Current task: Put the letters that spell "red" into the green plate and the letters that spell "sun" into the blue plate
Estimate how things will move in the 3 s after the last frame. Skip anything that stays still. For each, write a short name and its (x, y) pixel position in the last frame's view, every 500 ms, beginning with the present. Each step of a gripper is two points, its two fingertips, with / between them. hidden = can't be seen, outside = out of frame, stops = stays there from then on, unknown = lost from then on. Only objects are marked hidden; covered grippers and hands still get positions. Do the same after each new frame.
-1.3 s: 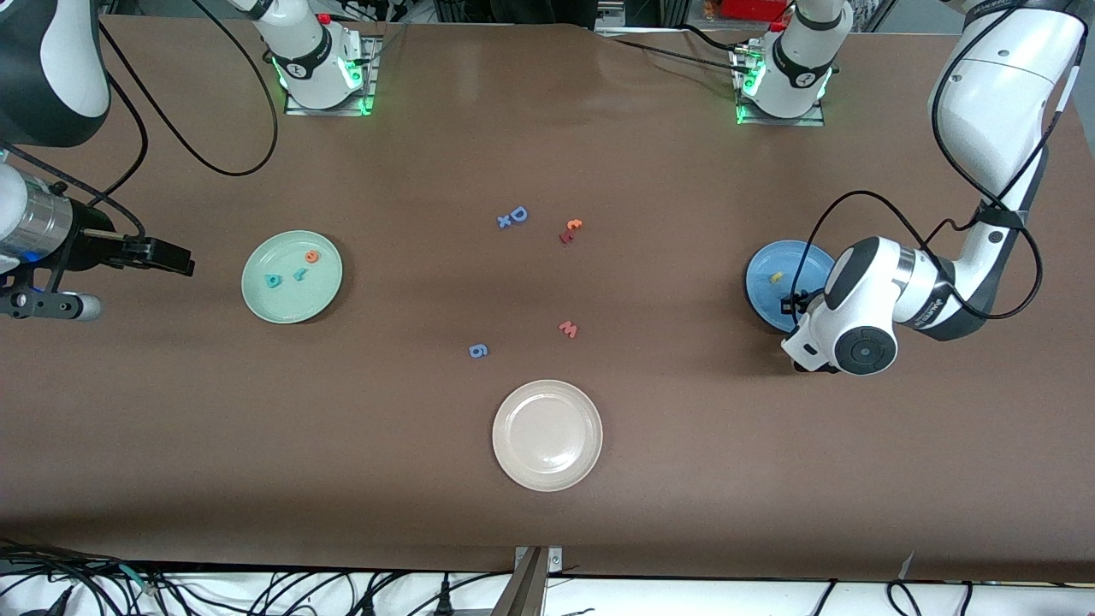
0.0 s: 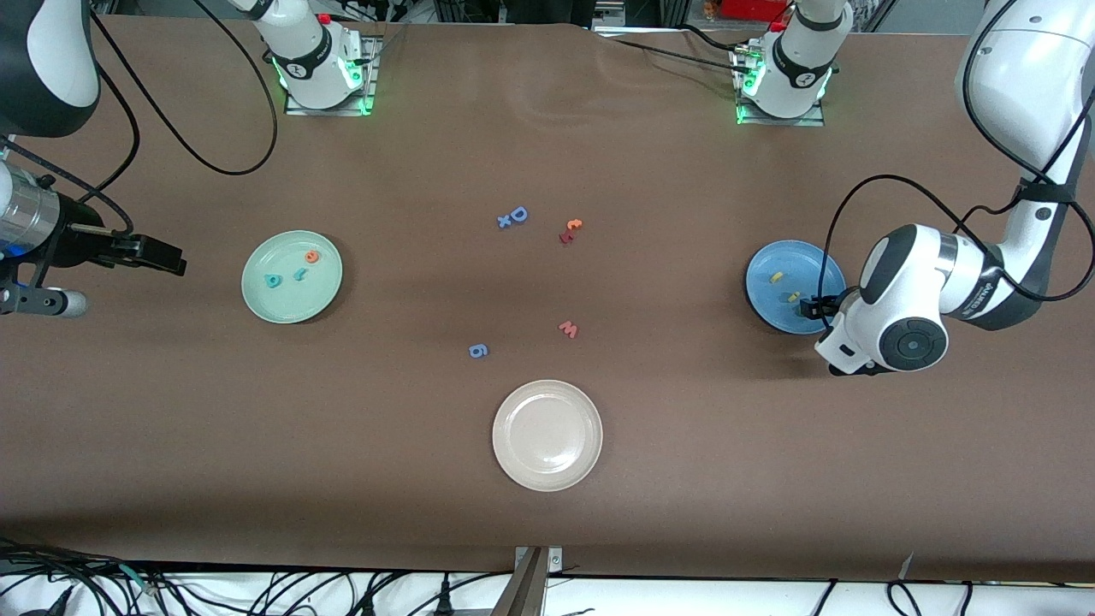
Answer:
robot's left gripper: (816, 299)/(868, 294) (871, 273)/(929, 269) (928, 221)/(997, 216) (919, 209)/(990, 207) (933, 207)/(1004, 205) (933, 206)/(1002, 205) (927, 205)/(995, 204)

